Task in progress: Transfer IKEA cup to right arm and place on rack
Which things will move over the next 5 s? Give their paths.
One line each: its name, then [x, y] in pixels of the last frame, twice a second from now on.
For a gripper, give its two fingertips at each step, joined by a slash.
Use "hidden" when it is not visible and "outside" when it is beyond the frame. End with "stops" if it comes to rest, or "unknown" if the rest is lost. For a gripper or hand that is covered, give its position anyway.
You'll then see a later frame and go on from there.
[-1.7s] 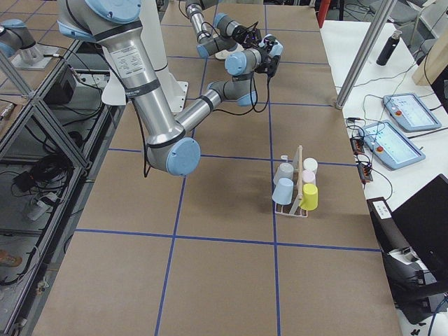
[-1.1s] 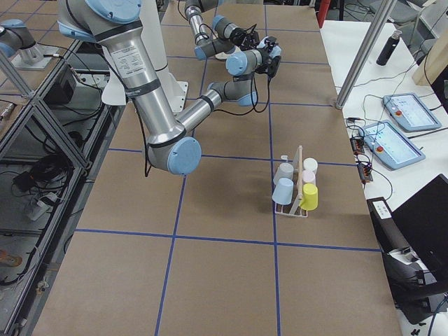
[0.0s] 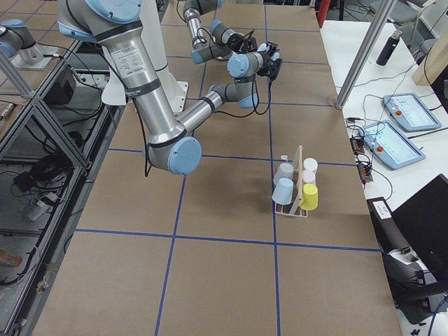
light blue cup: [270, 53] [287, 59] [301, 69] [306, 87] [311, 105] [309, 120] [299, 131] [290, 141] [289, 144] [288, 148] [288, 150]
robot's left gripper: [259, 59]/[259, 59] [256, 63]/[264, 49] [260, 60]/[268, 42] [261, 63]/[266, 47] [266, 57]/[273, 46] [271, 52]/[278, 44] [270, 52]/[278, 44] [270, 53]/[277, 45] stops
robot's right gripper: [277, 50]/[272, 63] [286, 51]/[282, 65] [311, 60]/[306, 76] [326, 77]/[323, 93] [326, 100]/[324, 114] [320, 118]/[318, 128] [307, 130]/[305, 139] [300, 136]/[298, 143] [299, 140]/[297, 148] [299, 142]/[297, 149] [298, 144]/[296, 151]

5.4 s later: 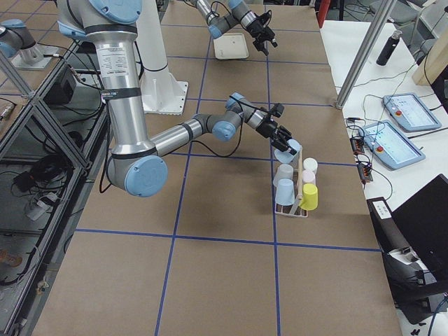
light blue cup: [287, 151] [286, 152] [286, 153] [285, 156] [283, 160] [283, 160] [283, 160] [283, 160] hidden hidden hidden
robot's left gripper: [268, 55]/[275, 47] [267, 55]/[275, 47] [267, 55]/[275, 48] [267, 55]/[275, 48] [268, 52]/[276, 45] [275, 36]/[281, 35] [279, 16]/[281, 23] [269, 5]/[267, 12] outside/[258, 4] outside/[255, 3] outside/[252, 2]
robot's right gripper: [297, 146]/[295, 153] [296, 146]/[295, 154] [296, 148]/[294, 155] [295, 143]/[293, 154] [292, 127]/[291, 139] [294, 126]/[295, 139] [292, 147]/[297, 161] [283, 159]/[292, 178] [274, 170]/[283, 192] [272, 188]/[281, 210] [262, 209]/[268, 232]

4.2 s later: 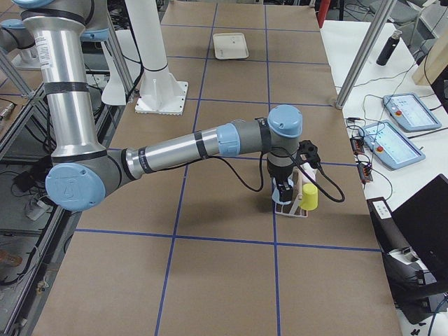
robot's left gripper: outside/[257, 3] outside/[253, 3] outside/[252, 3] outside/[250, 0] outside outside outside outside outside outside outside
robot's right gripper: [273, 177]/[282, 199] [270, 198]/[278, 220] [256, 214]/[260, 237] [250, 216]/[253, 240] [253, 204]/[255, 228] [252, 201]/[253, 225] [252, 201]/[252, 225] [252, 199]/[253, 223] [250, 204]/[250, 229] stops

